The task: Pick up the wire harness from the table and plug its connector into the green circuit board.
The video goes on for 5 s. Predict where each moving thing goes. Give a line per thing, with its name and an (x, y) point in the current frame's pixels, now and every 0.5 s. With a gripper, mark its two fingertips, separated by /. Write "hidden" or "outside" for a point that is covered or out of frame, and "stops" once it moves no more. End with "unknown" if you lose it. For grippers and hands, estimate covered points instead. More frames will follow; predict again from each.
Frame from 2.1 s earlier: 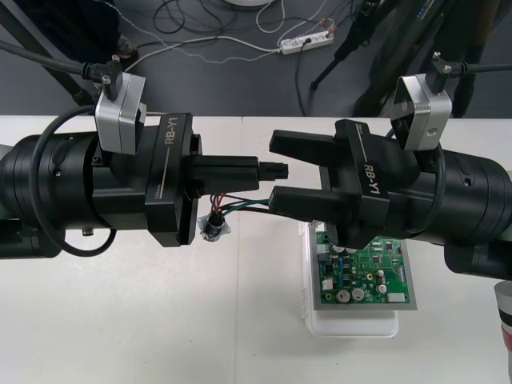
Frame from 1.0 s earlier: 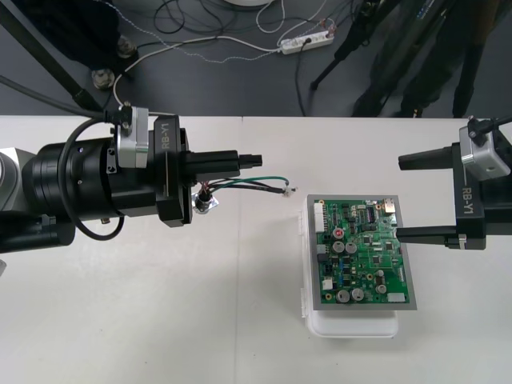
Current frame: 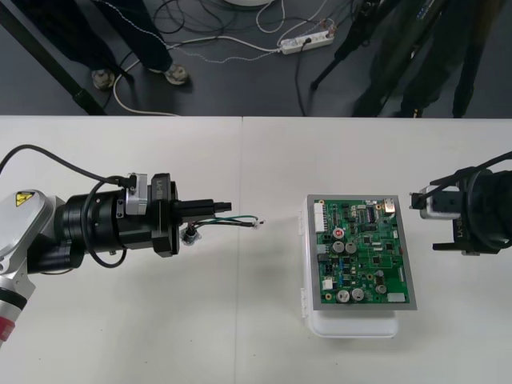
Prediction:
wire harness: (216, 224) (232, 240) (246, 255) (255, 262) (265, 259) (273, 260) (281, 261) (283, 261) stops
robot's left gripper: (211, 214)/(211, 212) (224, 233)/(223, 232) (243, 251)/(243, 249) (249, 257)/(249, 256) (265, 255)/(265, 254) (278, 261)/(278, 260) (286, 259)/(286, 257) (290, 260)/(290, 258) (293, 260)/(293, 258) (296, 262)/(296, 260) (296, 264)/(296, 262)
robot's right gripper: (434, 239)/(432, 186) (427, 260)/(419, 210) (415, 267)/(409, 218) (404, 273)/(397, 224) stops

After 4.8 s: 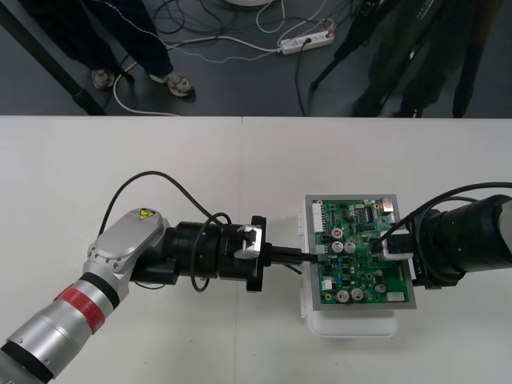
robot's left gripper: (296, 264)/(296, 262) (296, 264)/(296, 262) (298, 263)/(298, 262) (300, 263)/(300, 261) (303, 263)/(303, 262) (304, 263)/(305, 262) (304, 267)/(305, 259) (308, 286)/(309, 239) (308, 286)/(308, 237) (284, 278)/(287, 229) (247, 254)/(250, 205)
robot's right gripper: (403, 275)/(394, 226) (403, 275)/(394, 226) (403, 275)/(394, 226) (403, 275)/(394, 226) (404, 276)/(394, 226) (404, 276)/(395, 227) (404, 276)/(395, 227) (410, 269)/(403, 219) (454, 242)/(454, 189) (446, 235)/(450, 179) (443, 235)/(438, 171)

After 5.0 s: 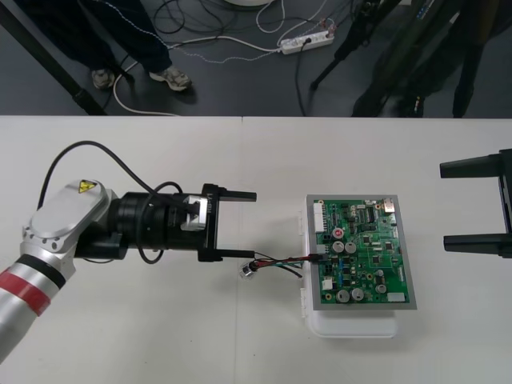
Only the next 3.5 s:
robot's left gripper: (247, 254)/(250, 205) (216, 242)/(221, 186) (190, 224)/(195, 166) (181, 217)/(185, 154) stops
robot's right gripper: (443, 235)/(438, 171) (448, 243)/(436, 168) (424, 258)/(413, 172) (411, 271)/(401, 178) (408, 273)/(396, 181) (415, 258)/(402, 175) stops

